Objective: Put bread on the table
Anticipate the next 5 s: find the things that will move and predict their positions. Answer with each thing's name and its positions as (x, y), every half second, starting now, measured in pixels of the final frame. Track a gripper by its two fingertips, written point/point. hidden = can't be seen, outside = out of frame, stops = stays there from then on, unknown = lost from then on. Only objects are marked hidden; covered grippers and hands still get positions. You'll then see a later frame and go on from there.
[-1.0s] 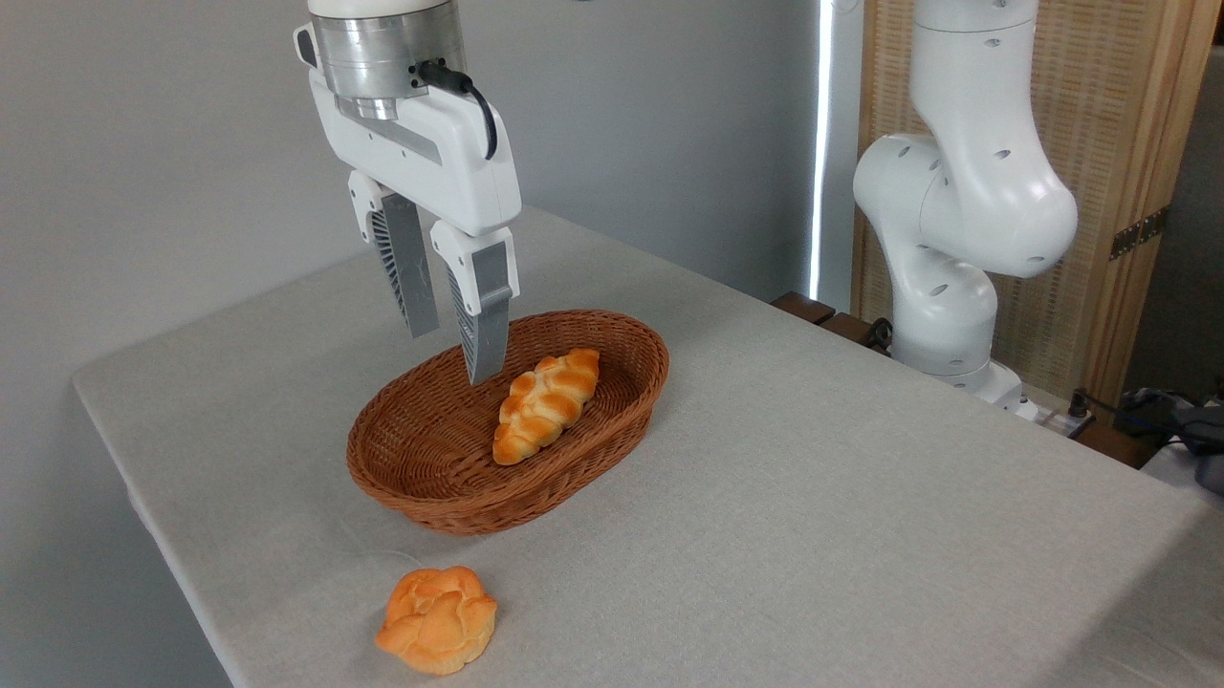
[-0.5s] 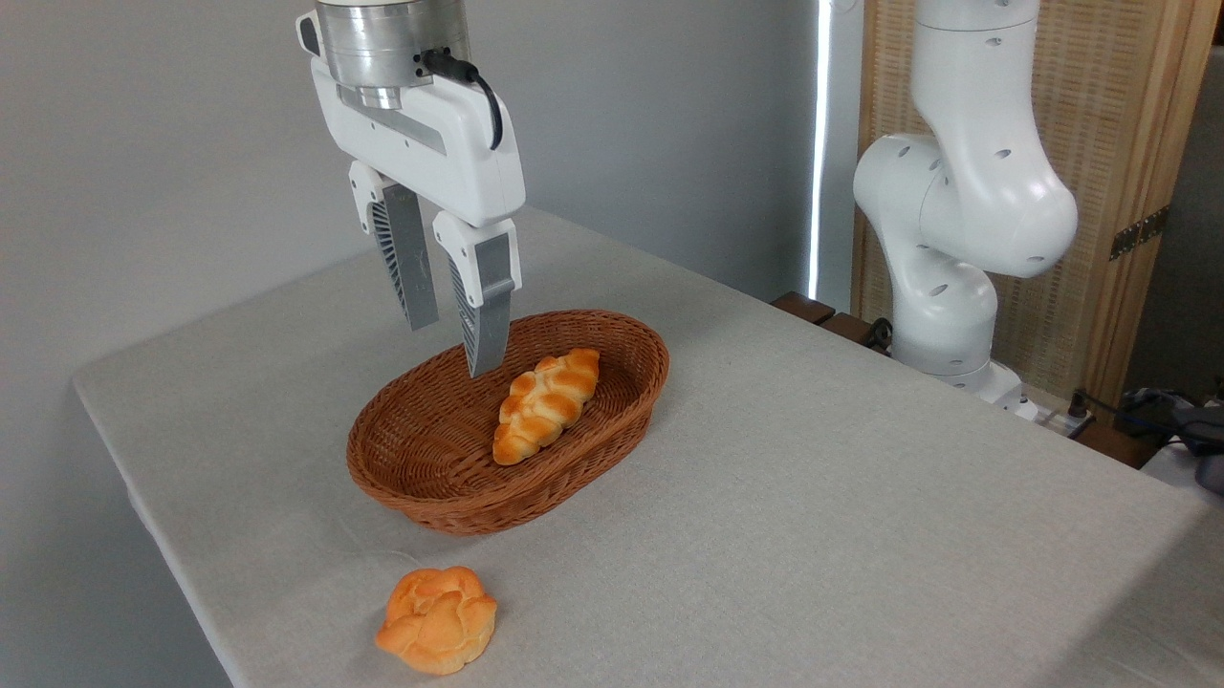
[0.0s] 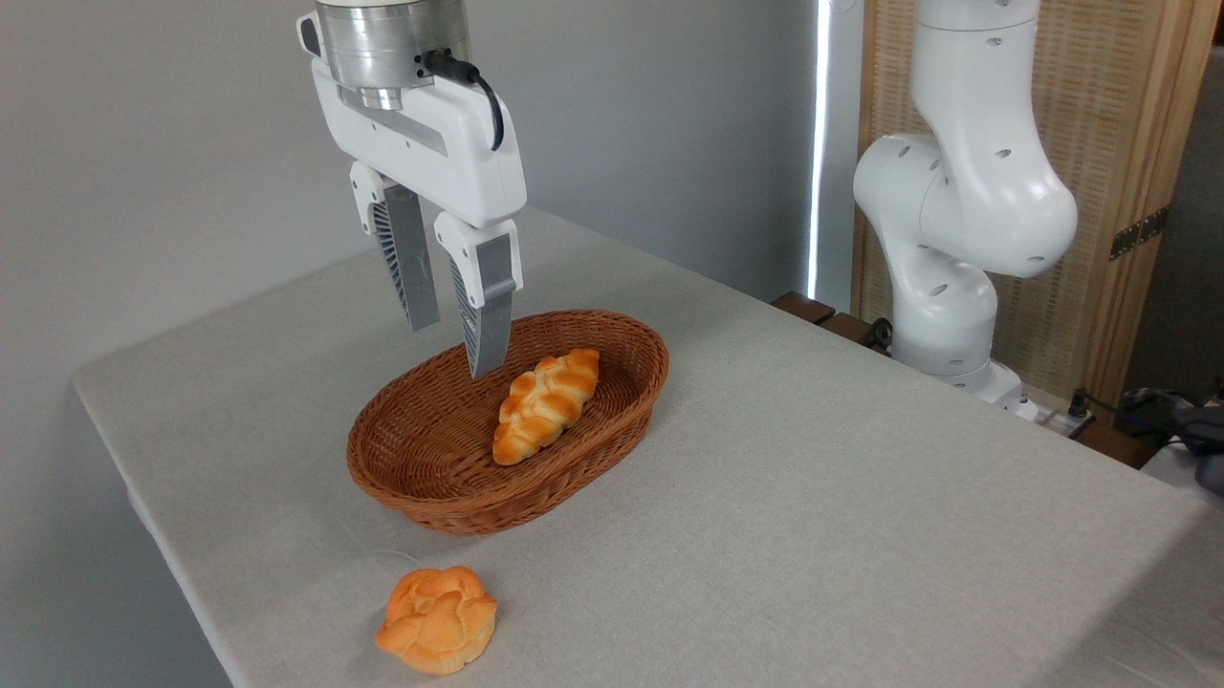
long braided bread loaf: (547, 403) (547, 403) (547, 403) (547, 403) (539, 399) (539, 401) (541, 399) (542, 416) (542, 433) (543, 449) (583, 480)
robot gripper: (423, 329)/(482, 376) (467, 313)/(511, 357) (513, 346)/(547, 380) (532, 378)/(564, 413) (526, 392)/(557, 428) (528, 396)/(553, 426) (532, 399)/(551, 420) (531, 410)/(552, 433) (530, 421)/(553, 446) (530, 432)/(555, 459) (570, 464)/(595, 493)

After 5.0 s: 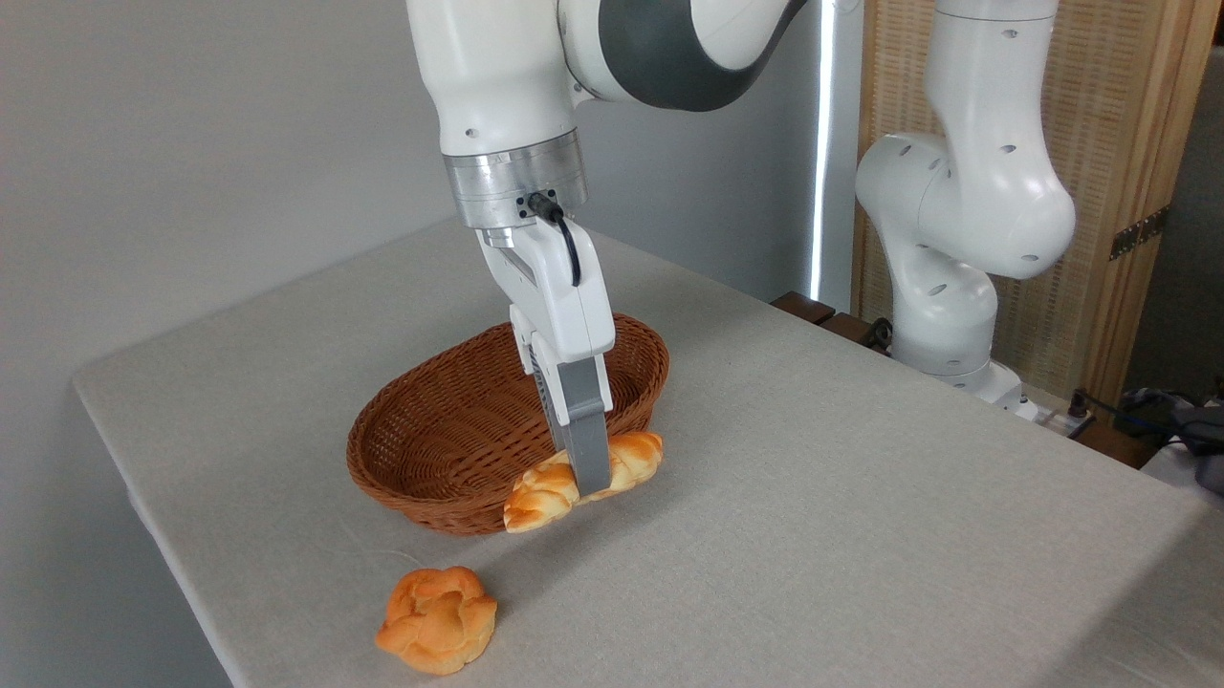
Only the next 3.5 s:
long braided bread loaf: (583, 480) (589, 486) (594, 492) (595, 493) (600, 582) (617, 612) (637, 627) (645, 633)
robot gripper: (570, 464)/(595, 493) (576, 470)/(603, 500) (582, 477)/(612, 507) (579, 472)/(616, 512) (575, 464)/(619, 515) (532, 414)/(586, 463) (480, 353)/(543, 397) (437, 339)/(502, 383)

